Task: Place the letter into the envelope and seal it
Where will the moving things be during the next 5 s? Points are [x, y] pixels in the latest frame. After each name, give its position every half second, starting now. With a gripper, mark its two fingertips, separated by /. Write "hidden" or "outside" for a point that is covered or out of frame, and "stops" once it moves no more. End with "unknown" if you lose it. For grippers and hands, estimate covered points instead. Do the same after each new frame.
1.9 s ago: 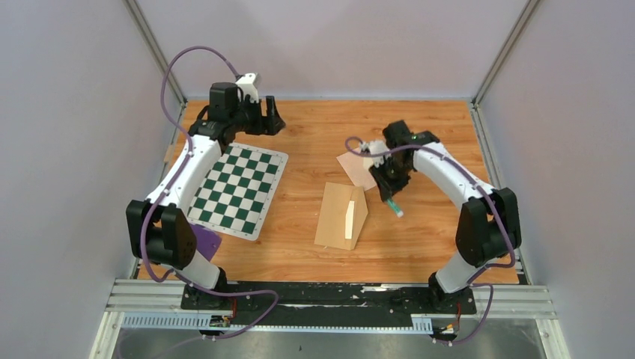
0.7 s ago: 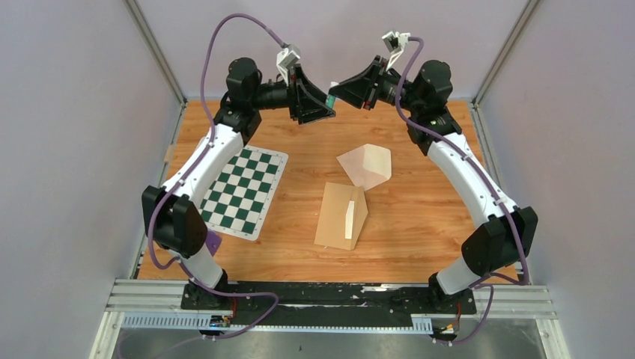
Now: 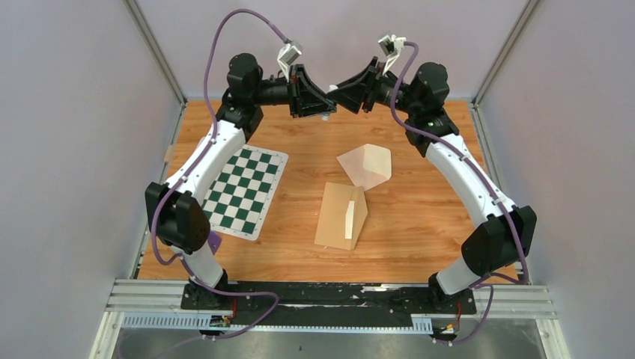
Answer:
green and white glue stick: [328, 103] [328, 104] [330, 108] [328, 112] [323, 118] [318, 124] [313, 127] [308, 129] [305, 131] [304, 130] [305, 121]
small white cap: [332, 87] hidden hidden hidden hidden hidden hidden hidden [411, 218] [406, 215] [405, 213]
robot's left gripper: [336, 105]/[336, 107] [335, 107]/[336, 109] [335, 106]/[336, 109] [338, 116]/[338, 118] [332, 122]/[332, 124] [324, 126]/[325, 127] [319, 136]/[320, 137] [313, 135]/[314, 136] [309, 134]/[311, 135] [309, 133]/[310, 134] [309, 129]/[311, 130]
robot's right gripper: [327, 94]/[331, 88] [322, 91]/[329, 86] [325, 87]/[328, 85] [342, 87]/[344, 83] [390, 135]/[395, 133] [403, 181]/[408, 178] [387, 195]/[389, 191] [390, 202]/[394, 201] [405, 218]/[410, 218] [399, 220]/[412, 221] [408, 209]/[422, 208]

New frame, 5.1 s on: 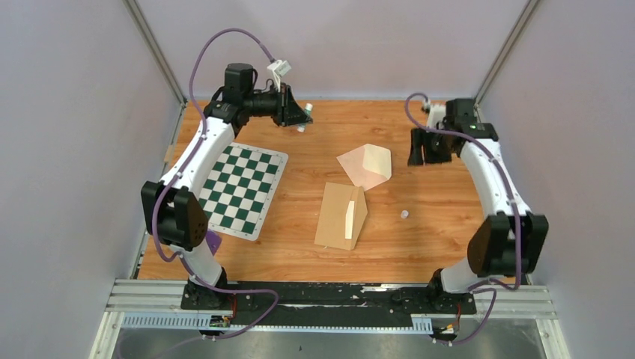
green and white glue stick: [306, 118] [307, 84] [306, 69] [305, 67] [307, 67] [308, 68] [307, 68] [308, 67] [309, 66] [315, 76] [313, 80]
robot's left gripper: [309, 119]/[311, 120] [311, 70]/[313, 70] [315, 69]/[317, 68] [311, 66]/[313, 65] [313, 67]/[315, 66] [313, 67]/[315, 67] [311, 67]/[317, 66] [306, 63]/[312, 63] [309, 63]/[309, 63] [314, 72]/[314, 72] [313, 77]/[313, 77]
robot's right gripper: [408, 166]/[424, 164] [333, 104]/[347, 95] [306, 76]/[318, 69] [302, 79]/[314, 74] [305, 83]/[311, 81] [303, 81]/[309, 79] [303, 81]/[307, 78] [305, 78]/[309, 76] [304, 78]/[309, 76] [311, 90]/[312, 87] [312, 101]/[314, 94]

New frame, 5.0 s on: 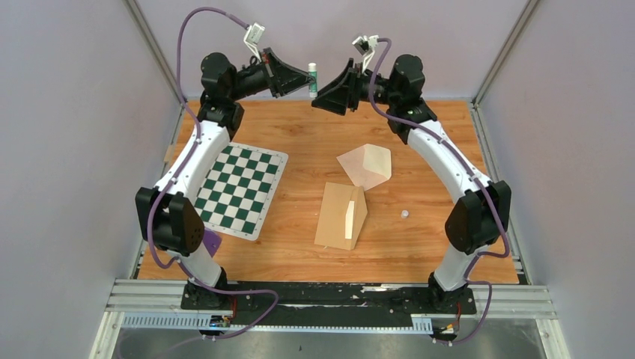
robot's left gripper: [312, 76]/[312, 76] [309, 72]/[309, 72] [309, 70]/[309, 70] [307, 70]/[311, 71] [311, 71]/[311, 71] [319, 89]/[319, 89] [310, 77]/[310, 77] [313, 76]/[313, 76] stops
robot's right gripper: [312, 102]/[315, 94] [302, 92]/[318, 79] [304, 88]/[311, 84] [304, 88]/[308, 85] [303, 88]/[308, 85] [318, 106]/[317, 103] [322, 99]/[332, 88] [309, 96]/[319, 90] [310, 93]/[313, 91] stops

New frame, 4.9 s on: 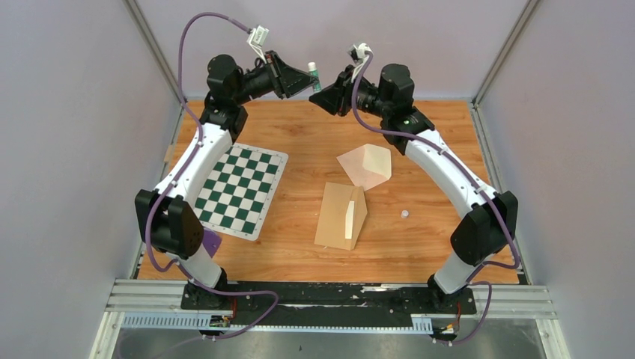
green and white glue stick: [316, 78] [316, 77] [316, 77] [319, 80] [321, 83] [317, 80] [305, 74] [303, 74] [303, 72] [306, 71] [314, 77]
robot's left gripper: [314, 77]/[316, 77] [314, 76]/[318, 77] [314, 76]/[319, 77] [320, 78]/[320, 78] [328, 86]/[328, 86] [320, 75]/[320, 75] [305, 72]/[305, 72] [304, 70]/[304, 70] [304, 69]/[304, 69] [303, 67]/[303, 67] [278, 93]/[289, 71]
robot's right gripper: [311, 97]/[314, 95] [311, 96]/[314, 93] [311, 96]/[314, 94] [310, 98]/[313, 95] [323, 107]/[322, 104] [336, 105]/[338, 93] [320, 98]/[335, 83] [306, 80]/[322, 70] [301, 79]/[313, 72] [301, 74]/[306, 70] [323, 75]/[328, 71]

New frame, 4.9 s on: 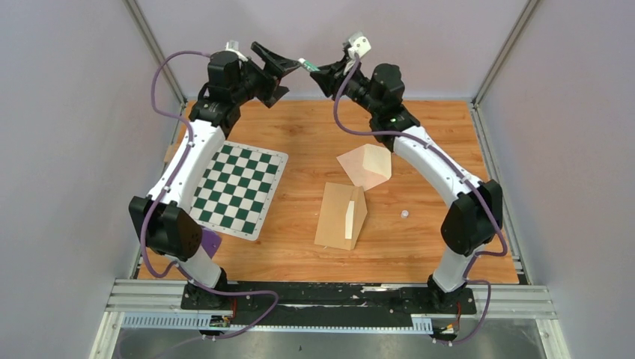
green and white glue stick: [313, 68] [324, 137] [336, 205] [343, 215] [342, 210] [342, 208] [341, 213] [342, 211] [345, 205] [344, 208] [340, 217]
robot's left gripper: [286, 86]/[296, 63] [298, 129]/[298, 128] [329, 177]/[329, 177] [333, 192]/[333, 192] [331, 202]/[331, 202] stops
robot's right gripper: [313, 73]/[318, 69] [336, 136]/[339, 131] [337, 207]/[339, 203] [344, 217]/[346, 212] [342, 216]/[344, 211] [343, 214]/[345, 209] [340, 220]/[342, 214] [343, 217]/[345, 211] [346, 208]/[348, 203] [345, 209]/[348, 204] [340, 221]/[342, 216]

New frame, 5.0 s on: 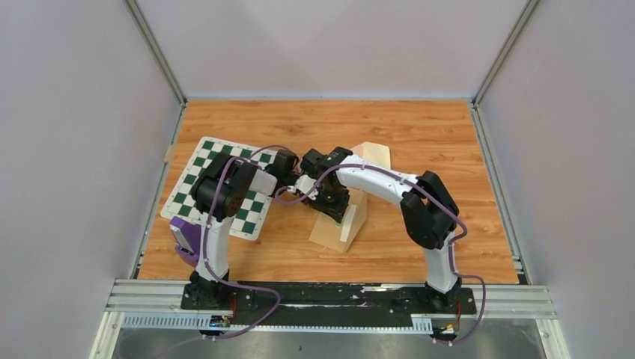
green and white glue stick: [339, 218] [341, 214] [345, 202] [354, 171] [395, 166] [395, 190] [382, 201] [371, 167] [355, 106] [341, 65] [330, 65]
robot's left gripper: [333, 202]/[333, 202] [333, 202]/[333, 202] [333, 202]/[333, 202] [334, 197]/[334, 197] [334, 165]/[334, 165] [327, 176]/[327, 176] [327, 181]/[327, 181] [320, 153]/[326, 156] [327, 77]/[337, 78] [322, 76]/[329, 67] [322, 72]/[326, 66]
robot's right gripper: [340, 222]/[342, 217] [342, 218]/[344, 213] [344, 205]/[347, 200] [345, 173]/[348, 168] [409, 162]/[414, 159] [397, 202]/[399, 199] [385, 205]/[386, 203] [379, 154]/[382, 152] [353, 85]/[358, 85] [336, 70]/[341, 69] [329, 70]/[334, 69]

